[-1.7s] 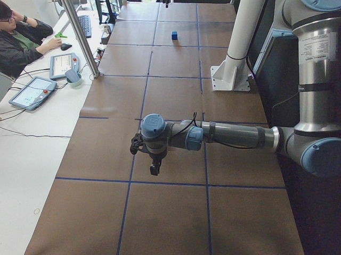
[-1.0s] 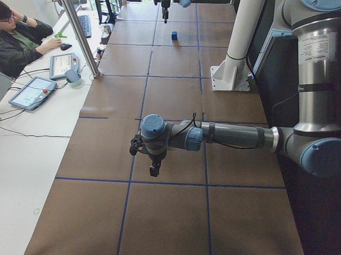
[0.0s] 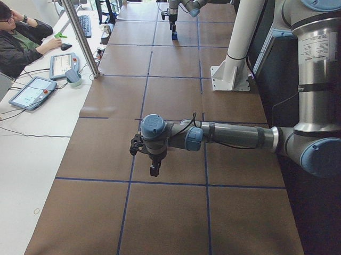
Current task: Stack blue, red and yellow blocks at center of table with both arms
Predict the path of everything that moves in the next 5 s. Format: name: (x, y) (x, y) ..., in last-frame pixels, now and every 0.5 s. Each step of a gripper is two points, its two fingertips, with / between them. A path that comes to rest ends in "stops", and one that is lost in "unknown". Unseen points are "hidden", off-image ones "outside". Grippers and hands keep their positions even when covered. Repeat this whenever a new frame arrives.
blue block: (174, 36) (172, 38) (169, 41) (168, 51) (167, 67) (167, 71) (167, 73) stops
robot's left gripper: (157, 173)/(162, 156) (157, 174)/(162, 156) (157, 173)/(162, 156) (157, 173)/(162, 155) (157, 173)/(162, 155) (157, 172)/(163, 155) (157, 172)/(163, 155) (156, 171)/(162, 154) (150, 167)/(156, 150) (148, 166)/(155, 149) (147, 161)/(154, 144)
robot's right gripper: (175, 37)/(173, 32) (176, 38)/(175, 35) (172, 40)/(171, 37) (169, 55)/(169, 52) (169, 72)/(169, 68) (169, 76)/(170, 72) (169, 78)/(170, 73) (166, 75)/(168, 68) (156, 56)/(156, 50) (151, 27)/(148, 21) (164, 6)/(160, 1)

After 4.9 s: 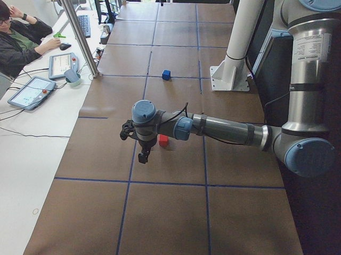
red block: (164, 140) (164, 140) (164, 140) (164, 140) (164, 140) (164, 140) (164, 139) (164, 139) (162, 129) (158, 111) (158, 94)
robot's left gripper: (147, 162)/(154, 145) (146, 151)/(153, 136) (144, 141)/(149, 128) (139, 142)/(144, 129) (141, 142)/(145, 129) (156, 144)/(158, 130) (163, 143)/(163, 130) (167, 145)/(167, 134) (167, 142)/(167, 135) (163, 124)/(164, 117) (161, 96)/(163, 90)
robot's right gripper: (161, 8)/(157, 3) (174, 0)/outside stops

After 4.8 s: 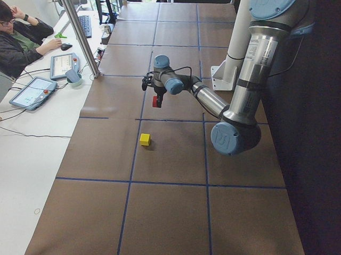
red block: (157, 101) (160, 87) (164, 72) (167, 69) stops
robot's left gripper: (160, 110)/(161, 103) (164, 85)/(166, 79) (168, 73)/(170, 68) (169, 73)/(172, 69) (172, 74)/(175, 70) (170, 74)/(173, 70) stops

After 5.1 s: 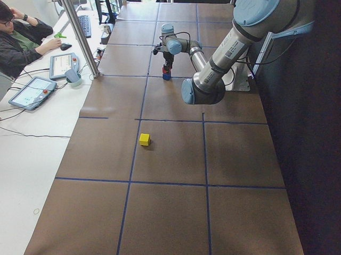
yellow block: (145, 139) (145, 139) (145, 139) (145, 139) (145, 139) (145, 139) (145, 139) (145, 139) (144, 136) (143, 131) (144, 111)
robot's left gripper: (168, 74)/(171, 69) (165, 74)/(168, 68) (165, 73)/(169, 65) (157, 75)/(162, 66) (144, 107)/(151, 97) (145, 140)/(151, 128) (143, 146)/(147, 134) (143, 145)/(147, 133) (147, 145)/(150, 134) (147, 141)/(149, 134) (141, 117)/(143, 110)

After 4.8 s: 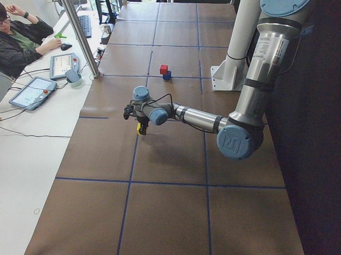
yellow block: (142, 129) (146, 94) (153, 71) (161, 60) (162, 62) stops
robot's left gripper: (144, 134)/(146, 127) (143, 100)/(146, 94) (158, 71)/(160, 67) (162, 66)/(165, 61) (164, 67)/(167, 63) (165, 68)/(168, 64) (165, 68)/(168, 64) (165, 68)/(168, 63) (164, 67)/(168, 60) (158, 69)/(162, 60) (145, 97)/(151, 87)

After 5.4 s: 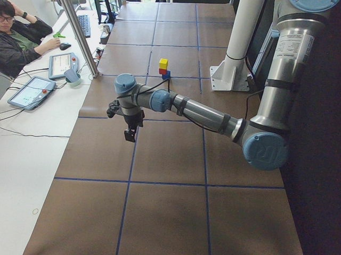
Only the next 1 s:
robot's left gripper: (135, 139)/(142, 125) (154, 179)/(158, 160) (161, 185)/(163, 167)

